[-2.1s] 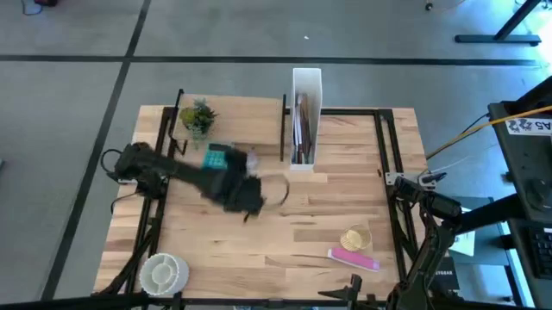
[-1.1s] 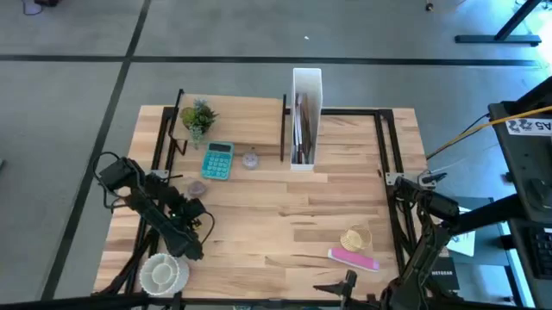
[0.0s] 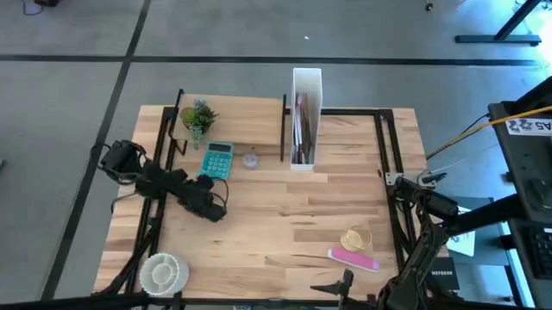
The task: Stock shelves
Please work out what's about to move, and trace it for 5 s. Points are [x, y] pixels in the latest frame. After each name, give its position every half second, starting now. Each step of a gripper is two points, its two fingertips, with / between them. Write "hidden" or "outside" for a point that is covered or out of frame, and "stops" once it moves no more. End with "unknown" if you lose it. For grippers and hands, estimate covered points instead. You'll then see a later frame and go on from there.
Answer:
round lavender-gray ornament: [250, 160] hidden hidden hidden hidden [258, 193] [262, 194] [272, 198] [296, 213] [325, 226] [335, 230]
left gripper: [190, 200]/[184, 189] [213, 189]/[206, 179] [235, 179]/[227, 169] [253, 174]/[246, 163] [252, 192]/[250, 179] [251, 203]/[252, 189] [256, 206]/[256, 189] [270, 208]/[266, 191] [295, 223]/[293, 206] [322, 235]/[321, 218] [331, 239]/[329, 221]

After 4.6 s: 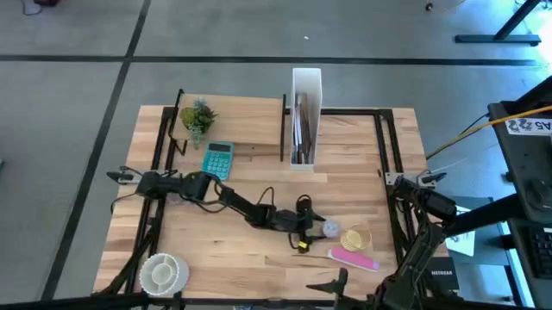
teal calculator: [217, 160] [217, 160] [217, 160] [217, 160] [217, 160] [220, 161] [229, 194] [240, 234] stops
left gripper: [328, 237]/[326, 220] [331, 239]/[329, 221] [277, 221]/[275, 204] [228, 201]/[220, 187] [224, 183]/[216, 170] [229, 174]/[224, 162] [234, 195]/[230, 186] [241, 229]/[237, 219] [239, 223]/[233, 216] stops
right gripper: [305, 286]/[306, 287] [305, 286]/[306, 287] [305, 284]/[306, 285] [283, 266]/[281, 280] [278, 263]/[275, 281] [279, 267]/[277, 285] [283, 270]/[280, 287] [284, 247]/[279, 262] [281, 239]/[275, 252] [275, 260]/[275, 276] [260, 257]/[253, 270]

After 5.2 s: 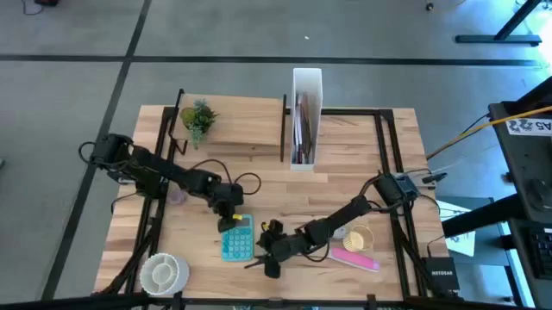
teal calculator: [237, 238] [237, 242] [237, 246] [236, 251] [232, 257] [220, 255] [203, 247] [186, 238] [182, 235] [187, 234] [191, 235]
left gripper: [237, 221]/[230, 218] [237, 226]/[230, 222] [237, 230]/[230, 226] [236, 235]/[229, 231] [235, 240]/[227, 237] [227, 240]/[219, 236] [215, 235]/[207, 230] [202, 229]/[195, 224] [200, 228]/[192, 223] [204, 228]/[196, 223] [205, 227]/[196, 221]
right gripper: [254, 256]/[244, 268] [250, 260]/[240, 277] [246, 264]/[236, 286] [242, 268]/[232, 292] [242, 268]/[228, 288] [248, 263]/[235, 281] [260, 255]/[249, 272] [271, 248]/[264, 262] [276, 245]/[270, 258] stops

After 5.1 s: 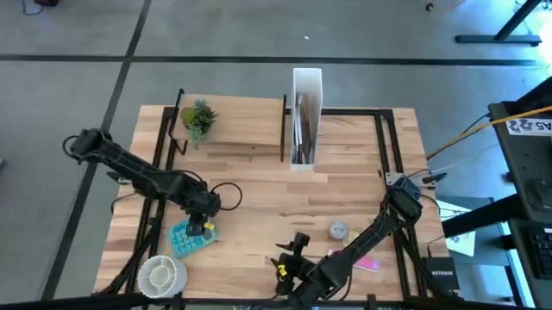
potted succulent plant: [198, 119] [198, 119] [198, 119] [198, 119] [198, 119] [198, 119] [202, 120] [220, 121] [230, 123] stops
left gripper: [205, 226]/[196, 221] [205, 201]/[197, 194] [198, 149]/[191, 139] [196, 145]/[190, 133] [194, 142]/[189, 128] [195, 136]/[191, 121] [206, 128]/[203, 113] [219, 127]/[217, 112] [227, 128]/[225, 113] stops
right gripper: [276, 245]/[270, 258] [276, 245]/[270, 259] [241, 211]/[241, 201] [237, 179]/[237, 168] [232, 147]/[233, 134] [228, 123]/[230, 109] [231, 127]/[232, 115] [235, 127]/[234, 114] [236, 127]/[236, 113] [234, 129]/[234, 114] [233, 131]/[232, 115]

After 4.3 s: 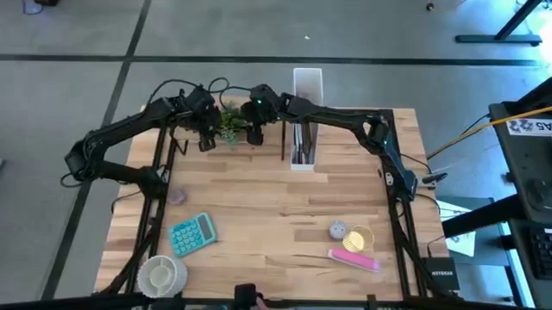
potted succulent plant: [229, 123] [227, 124] [226, 125] [229, 122] [231, 132] [232, 161] [240, 205] [266, 240] [303, 266] [322, 272] [326, 270]
left gripper: [225, 128]/[223, 114] [224, 129]/[222, 114] [223, 131]/[221, 115] [226, 128]/[224, 113] [229, 139]/[227, 124] [230, 168]/[229, 153] [237, 212]/[238, 198] [261, 248]/[265, 233] [296, 272]/[301, 257] [311, 276]/[316, 261] [303, 268]/[307, 250]
right gripper: [235, 128]/[235, 114] [233, 130]/[233, 115] [232, 132]/[231, 116] [234, 131]/[233, 115] [235, 142]/[234, 126] [237, 170]/[235, 155] [246, 214]/[242, 200] [270, 245]/[265, 239] [302, 261]/[299, 271] [323, 265]/[318, 278] [334, 260]/[328, 274]

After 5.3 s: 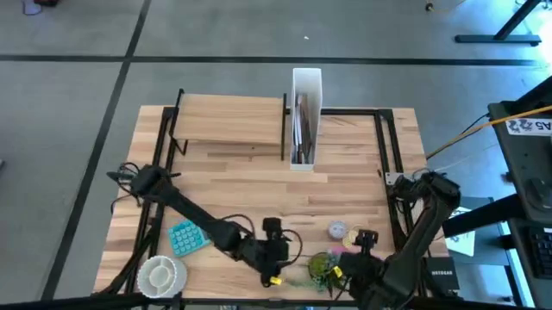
maroon booklet: [300, 131] [300, 131] [300, 131] [300, 131] [300, 130] [298, 126] [294, 136] [291, 169] [288, 202] [288, 209] [288, 209]
left gripper: [292, 264]/[293, 240] [266, 259]/[263, 238] [252, 255]/[245, 236] [254, 255]/[247, 236] [254, 256]/[247, 236] [254, 255]/[247, 235] [254, 255]/[246, 235] [252, 256]/[244, 236] stops
right gripper: [339, 253]/[331, 271] [316, 219]/[310, 237] [294, 187]/[297, 194] [282, 164]/[296, 155] [290, 152]/[298, 147] [301, 148]/[304, 145] [303, 157]/[304, 155] [296, 184]/[296, 185] [289, 212]/[287, 214] [272, 222]/[264, 230] [252, 227]/[237, 242]

